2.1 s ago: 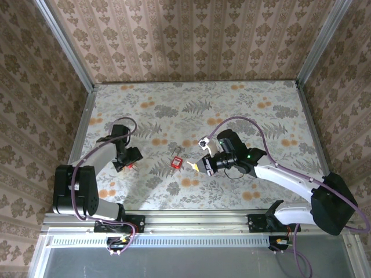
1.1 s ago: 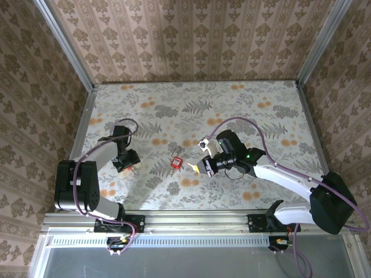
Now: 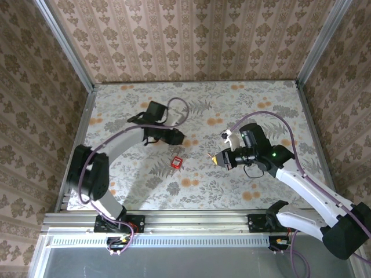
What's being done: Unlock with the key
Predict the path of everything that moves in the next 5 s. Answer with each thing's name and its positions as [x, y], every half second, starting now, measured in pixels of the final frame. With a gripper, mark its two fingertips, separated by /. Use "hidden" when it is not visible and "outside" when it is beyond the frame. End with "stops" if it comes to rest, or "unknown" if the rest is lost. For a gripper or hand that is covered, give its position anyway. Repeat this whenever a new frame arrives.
red padlock: hidden [191, 173] [192, 177] [194, 181] [194, 183] [194, 183] [194, 183] [194, 183] hidden hidden hidden
small silver key: [210, 156] [221, 166] [222, 166] [224, 166] [226, 164] [226, 164] [226, 164] [226, 164] [226, 164] [220, 169] [212, 175]
robot's left gripper: [180, 139]/[183, 140] [196, 171]/[197, 172] [195, 179]/[198, 182] [191, 166]/[198, 174] [190, 167]/[197, 180] [191, 171]/[198, 185] [191, 171]/[198, 185] [190, 172]/[197, 185] [190, 175]/[195, 185] [185, 180]/[187, 183] [185, 169]/[186, 176]
robot's right gripper: [214, 159]/[214, 159] [223, 166]/[223, 166] [225, 167]/[226, 167] [227, 168]/[227, 168] [229, 168]/[230, 168] [230, 169]/[230, 169] [229, 169]/[230, 169] [229, 169]/[230, 169] [229, 169]/[230, 169] [228, 167]/[228, 166] [216, 180]/[216, 180]

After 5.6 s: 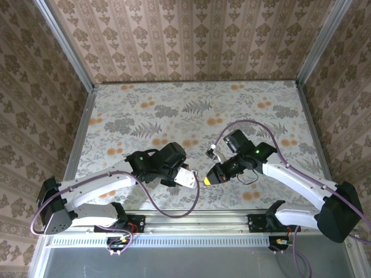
small silver key: [203, 182] [202, 181] [201, 181] [200, 181] [197, 181] hidden hidden hidden hidden hidden [201, 163]
robot's left gripper: [186, 172]/[184, 178] [187, 172]/[185, 179] [188, 172]/[186, 179] [188, 173]/[186, 180] [186, 173]/[184, 180] [185, 174]/[184, 181] [188, 177]/[186, 184] [189, 173]/[189, 180] [190, 172]/[190, 179] [191, 170]/[191, 177] [192, 162]/[192, 169]
robot's right gripper: [206, 183]/[206, 183] [202, 180]/[202, 180] [203, 181]/[203, 181] [202, 181]/[202, 181] [200, 181]/[200, 181] [197, 180]/[198, 180] [196, 181]/[196, 181] [199, 173]/[199, 173] [199, 174]/[200, 173] [200, 171]/[200, 171] [200, 165]/[200, 166]

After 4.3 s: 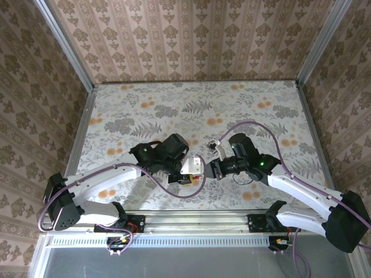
red padlock: [192, 176] hidden hidden [192, 161] [191, 167] [191, 173] [192, 176] [192, 178] [192, 177] [192, 174] hidden
small silver key: hidden [201, 163] [201, 162] [202, 161] [201, 167] [201, 171] [201, 174] [201, 176] [202, 175] [201, 173] hidden
robot's left gripper: [191, 172]/[191, 178] [192, 167]/[192, 174] [191, 158]/[192, 165] [190, 157]/[191, 163] [188, 163]/[189, 170] [189, 172]/[189, 178] [190, 175]/[190, 181] [191, 177]/[190, 183] [190, 178]/[189, 185] [190, 172]/[190, 179] [193, 167]/[194, 174]
robot's right gripper: [200, 172]/[200, 172] [200, 169]/[200, 169] [200, 162]/[200, 162] [206, 157]/[211, 163] [211, 161]/[219, 161] [206, 173]/[211, 162] [202, 179]/[205, 167] [200, 180]/[202, 173] [200, 178]/[200, 178] [202, 179]/[206, 169] [202, 170]/[207, 168]

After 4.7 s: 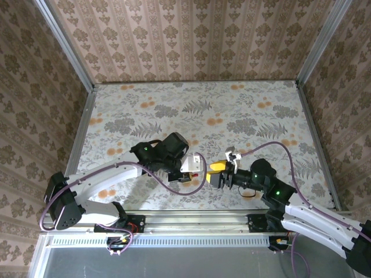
red padlock: [191, 173] hidden hidden hidden [203, 158] [204, 158] [201, 161] [197, 165] [196, 167] [198, 167] [200, 167]
small silver key: [201, 172] hidden hidden hidden [214, 155] [215, 155] [212, 157] hidden hidden hidden hidden
robot's left gripper: [190, 170]/[190, 177] [195, 167]/[196, 174] [197, 165]/[198, 172] [198, 165]/[199, 171] [182, 153]/[195, 170] [179, 156]/[193, 166] [175, 153]/[190, 164] [173, 149]/[189, 160] [174, 151]/[190, 162] [176, 151]/[192, 162] [176, 148]/[192, 160]
robot's right gripper: [205, 173]/[210, 166] [201, 169]/[206, 168] [200, 169]/[204, 169] [201, 169]/[203, 169] [208, 161]/[209, 161] [208, 159]/[210, 159] [206, 160]/[208, 161] [200, 164]/[202, 165] [199, 166]/[201, 167] [204, 162]/[206, 164] [207, 164]/[212, 168]

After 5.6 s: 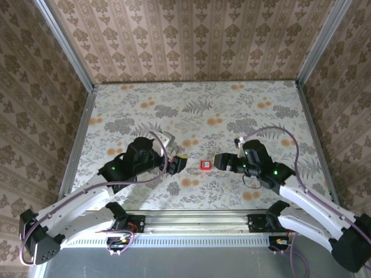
red padlock: [202, 167] [202, 167] [202, 167] [202, 167] [202, 167] [200, 165] [198, 163] stops
small silver key: [213, 166] hidden hidden hidden hidden [205, 173] [197, 172] [193, 172] stops
robot's left gripper: [168, 145]/[185, 157] [150, 141]/[168, 154] [148, 144]/[167, 158] [147, 144]/[165, 157] [146, 144]/[164, 158] [145, 145]/[164, 159] [145, 146]/[163, 159] [144, 145]/[163, 158] [139, 135]/[160, 140] [104, 139]/[125, 135] [111, 136]/[130, 135]
robot's right gripper: [214, 160]/[228, 161] [207, 181]/[216, 166] [206, 173]/[208, 157] [205, 172]/[205, 157] [204, 165]/[205, 163] [200, 166]/[205, 165] [193, 162]/[199, 163] [189, 161]/[201, 164] [216, 138]/[236, 143] [244, 139]/[265, 138] [253, 126]/[273, 128]

